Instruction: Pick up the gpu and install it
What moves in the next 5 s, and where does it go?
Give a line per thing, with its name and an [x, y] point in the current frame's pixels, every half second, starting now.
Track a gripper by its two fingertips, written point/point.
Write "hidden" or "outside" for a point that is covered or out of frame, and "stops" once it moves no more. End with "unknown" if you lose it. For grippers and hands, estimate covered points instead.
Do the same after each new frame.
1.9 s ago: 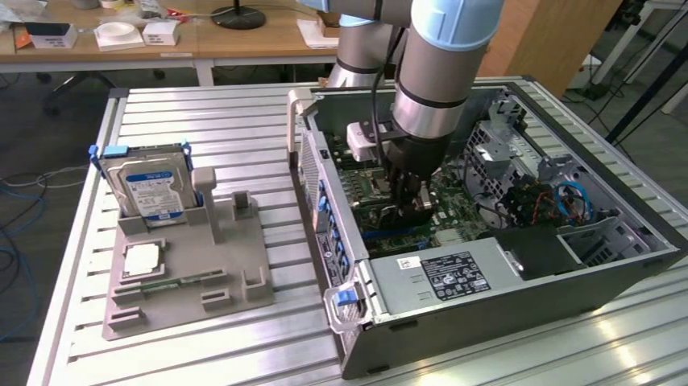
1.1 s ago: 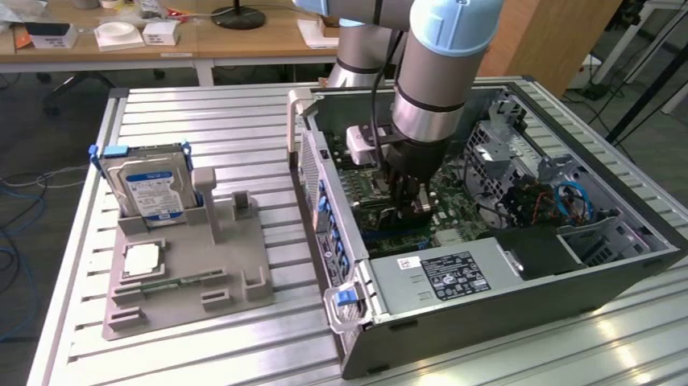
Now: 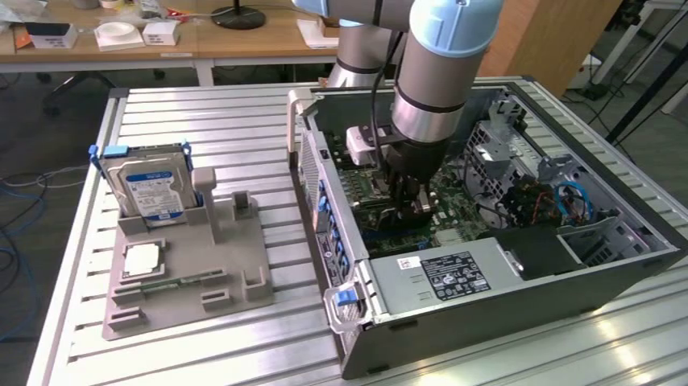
gripper: [394, 214]/[397, 222] [393, 216]/[397, 224] [393, 216]/[397, 224] [393, 216]/[397, 224] [393, 216]/[397, 224] [392, 212]/[399, 228] [390, 208]/[401, 231] [391, 204]/[402, 228] [393, 198]/[404, 222] [394, 194]/[406, 218] [395, 190]/[407, 214]

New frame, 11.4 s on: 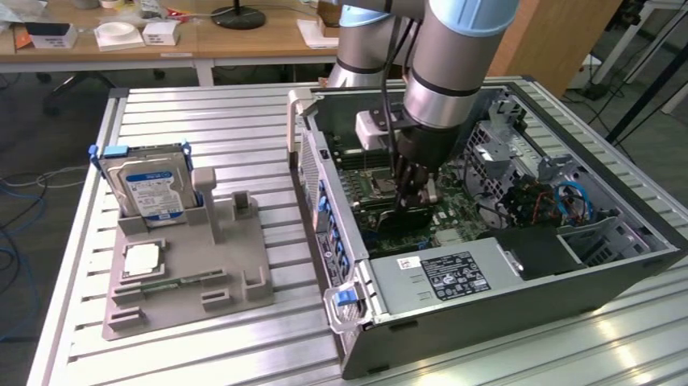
gripper: [400, 210]/[400, 211] [399, 212]/[399, 212] [399, 213]/[399, 213] [399, 212]/[399, 212] [401, 206]/[401, 207] [402, 199]/[402, 199] [400, 198]/[401, 198] [400, 198]/[400, 198] [398, 198]/[398, 199] [396, 198]/[396, 199] [392, 199]/[392, 199]

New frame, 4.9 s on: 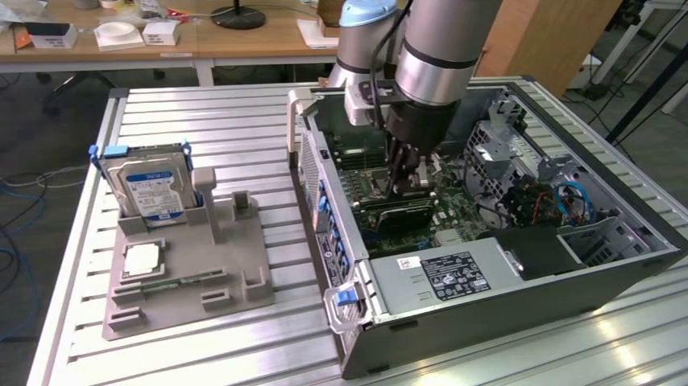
gripper: [392, 199]/[392, 199] [391, 199]/[391, 199] [384, 200]/[384, 200] [376, 202]/[376, 202] [368, 204]/[368, 204] [363, 204]/[363, 204] [360, 204]/[360, 204] [354, 204]/[354, 204] [350, 204]/[350, 204] stops

